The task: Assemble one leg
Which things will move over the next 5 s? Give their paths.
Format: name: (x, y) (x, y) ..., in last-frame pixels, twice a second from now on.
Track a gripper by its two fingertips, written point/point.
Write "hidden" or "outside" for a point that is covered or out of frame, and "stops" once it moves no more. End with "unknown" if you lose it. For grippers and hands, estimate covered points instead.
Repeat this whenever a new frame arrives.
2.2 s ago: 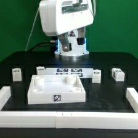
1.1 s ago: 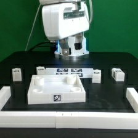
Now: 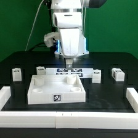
white square tabletop: (57, 89) (57, 89) (57, 89) (57, 89) (57, 89) (57, 89) (65, 91) (84, 96) (94, 100) (98, 101) (102, 101)
gripper: (68, 68)/(66, 63) (67, 69)/(64, 64) (62, 75)/(59, 69) (62, 83)/(60, 76) (61, 80)/(61, 78) (61, 79)/(61, 79) (66, 81)/(66, 80) (84, 86)/(83, 85) (102, 91)/(102, 90) (107, 91)/(106, 91) (107, 94)/(105, 88)

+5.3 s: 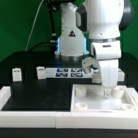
gripper: (107, 95)/(105, 87) (105, 85)/(104, 78) (101, 73)/(104, 68) (96, 72)/(109, 68) (107, 70)/(126, 67) (107, 70)/(125, 67) (110, 70)/(127, 68) (109, 72)/(126, 70) (109, 74)/(125, 73) (113, 74)/(121, 73) (113, 74)/(121, 73)

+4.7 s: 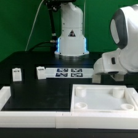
white table leg with tags: (117, 74) (120, 71) (122, 68) (123, 64) (123, 61) (124, 62) (124, 67) (124, 68) (124, 72) (127, 78) (129, 83)
gripper: (114, 74)/(121, 73) (114, 72)/(122, 70) (120, 65)/(128, 63) (119, 67)/(128, 66) (119, 56)/(128, 55) (119, 60)/(128, 59) (120, 64)/(129, 62) (121, 64)/(131, 62) (117, 68)/(127, 67) (122, 75)/(132, 74) (121, 79)/(132, 78)

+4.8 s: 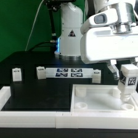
white table leg with tags: (128, 82) (131, 85) (128, 88) (129, 91) (128, 92) stops
gripper: (121, 78)/(132, 77) (124, 81)/(134, 80) (122, 85)/(132, 83) (122, 88)/(132, 86) (120, 90)/(131, 88) (119, 90)/(132, 88) (114, 90)/(137, 87) (116, 79)/outside (119, 82)/outside (118, 83)/outside (123, 83)/outside

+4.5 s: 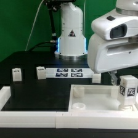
white square tabletop: (102, 102) (102, 102) (102, 102) (102, 102) (103, 102) (104, 102) (104, 102) (104, 102) (105, 101) stops
white table leg with tags: (128, 92) (128, 92) (128, 92) (129, 92) (130, 93) (130, 93) (131, 93) (131, 93) (132, 93) (130, 92) (128, 93)
gripper: (118, 83)/outside (123, 83)/outside (125, 82)/(137, 80) (124, 82)/(137, 82) (127, 81)/(137, 85) (126, 80)/outside (119, 83)/outside (124, 90)/outside (130, 88)/outside (125, 86)/(137, 83) (122, 85)/(135, 86)

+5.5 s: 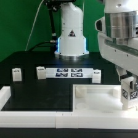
gripper: (126, 83)/(134, 88) (124, 82)/(136, 90) (120, 83)/outside (116, 87)/outside (118, 89)/outside (121, 89)/outside (123, 89)/(135, 88) (119, 91)/(132, 94) (126, 88)/(133, 94) (126, 85)/(134, 97) (122, 85)/outside

